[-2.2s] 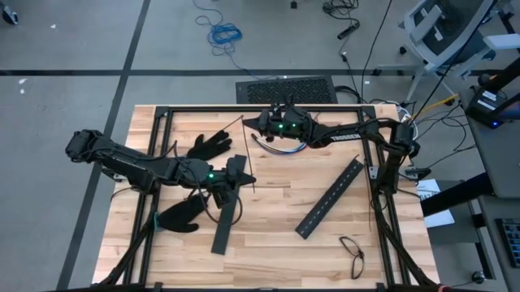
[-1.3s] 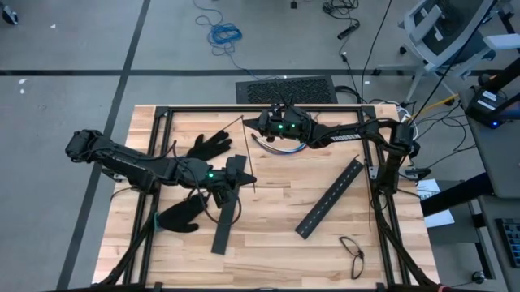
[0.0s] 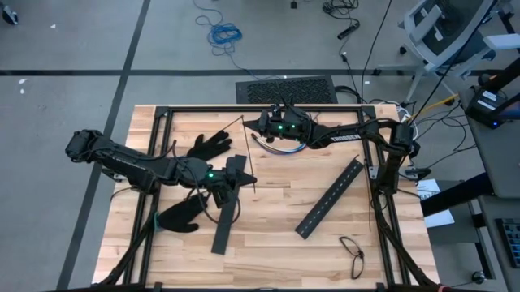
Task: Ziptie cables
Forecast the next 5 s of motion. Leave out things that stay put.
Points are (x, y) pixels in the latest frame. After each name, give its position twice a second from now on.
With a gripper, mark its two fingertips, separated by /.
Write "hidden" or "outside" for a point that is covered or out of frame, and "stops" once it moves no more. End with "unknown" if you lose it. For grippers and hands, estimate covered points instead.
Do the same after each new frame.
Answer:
robot's left gripper: (256, 181)/(256, 181) (256, 183)/(256, 183) (256, 184)/(256, 184) (256, 183)/(256, 183) (256, 165)/(256, 165) (243, 150)/(243, 150) (240, 143)/(240, 143) (250, 172)/(250, 172) stops
robot's right gripper: (244, 122)/(244, 122) (244, 121)/(244, 121) (243, 120)/(244, 121) (243, 122)/(243, 122) (244, 122)/(244, 122) (244, 113)/(244, 113) (248, 105)/(248, 105) (245, 118)/(247, 120) (243, 123)/(245, 125) (242, 120)/(243, 123) (244, 113)/(244, 116)

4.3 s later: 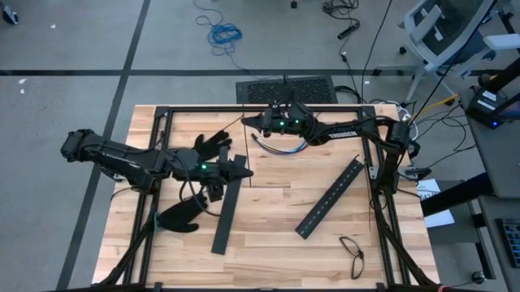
black zip tie: (246, 147) (247, 147) (248, 148) (248, 148) (248, 148) (248, 148) (247, 145) (245, 140) (244, 135) (241, 132) (240, 126)
robot's left gripper: (252, 174)/(252, 174) (252, 170)/(252, 170) (254, 173)/(254, 173) (255, 173)/(255, 173) (255, 173)/(255, 173) (255, 172)/(255, 172) (257, 158)/(257, 158) (250, 147)/(250, 147) (247, 136)/(247, 136) (243, 129)/(243, 129) (238, 122)/(238, 122)
robot's right gripper: (242, 119)/(242, 121) (245, 111)/(246, 114) (241, 117)/(242, 120) (241, 117)/(241, 118) (241, 117)/(241, 117) (241, 116)/(241, 116) (240, 120)/(240, 120) (242, 114)/(242, 114) (243, 114)/(243, 114) (237, 118)/(237, 118) (242, 109)/(242, 109)

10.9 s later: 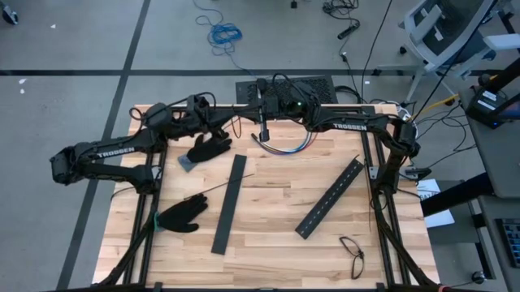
robot's left gripper: (234, 112)/(234, 112) (233, 108)/(233, 108) (235, 111)/(235, 111) (235, 109)/(235, 109) (235, 111)/(235, 110) (236, 111)/(233, 108) (236, 116)/(233, 112) (236, 118)/(232, 114) (234, 118)/(231, 114) (225, 116)/(222, 113) (222, 114)/(219, 111)

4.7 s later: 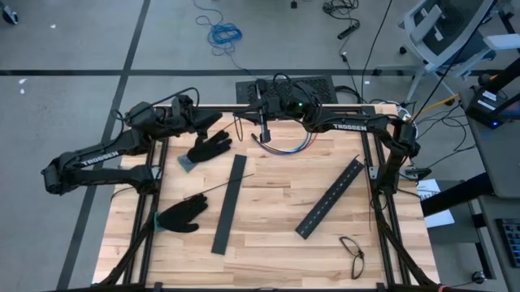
black zip tie: (238, 127) (236, 135) (235, 138) (235, 139) (235, 138) (235, 138) (238, 141) (244, 152) (245, 130) (237, 112) (235, 111)
robot's left gripper: (221, 114)/(219, 110) (223, 113)/(221, 111) (229, 117)/(227, 114) (229, 118)/(227, 116) (228, 119)/(226, 117) (228, 120)/(226, 118) (227, 119)/(227, 119) (227, 119)/(227, 119) (216, 127)/(216, 127) (223, 146)/(223, 147) (229, 136)/(228, 137)
robot's right gripper: (234, 112)/(234, 112) (231, 123)/(231, 123) (230, 128)/(230, 128) (230, 126)/(230, 126) (230, 125)/(230, 125) (230, 125)/(230, 125) (230, 123)/(230, 123) (230, 122)/(230, 122) (232, 107)/(232, 107) (233, 77)/(233, 77) (233, 76)/(233, 76)

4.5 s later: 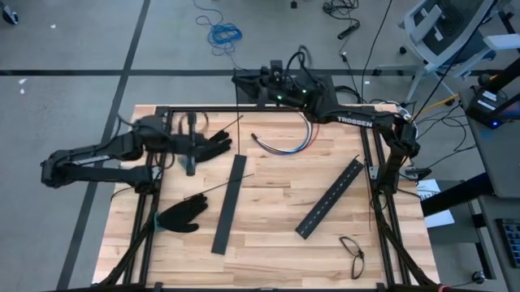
black zip tie: (237, 112) (235, 111) (233, 111) (231, 110) (231, 116) (232, 120) stops
robot's left gripper: (223, 146)/(223, 147) (229, 136)/(228, 137) (228, 131)/(228, 134) (224, 140)/(224, 141) (225, 138)/(225, 138) (227, 141)/(227, 141) (229, 140)/(226, 144) (235, 140)/(231, 144) (232, 136)/(229, 139) (236, 144)/(233, 146) (236, 147)/(234, 150)

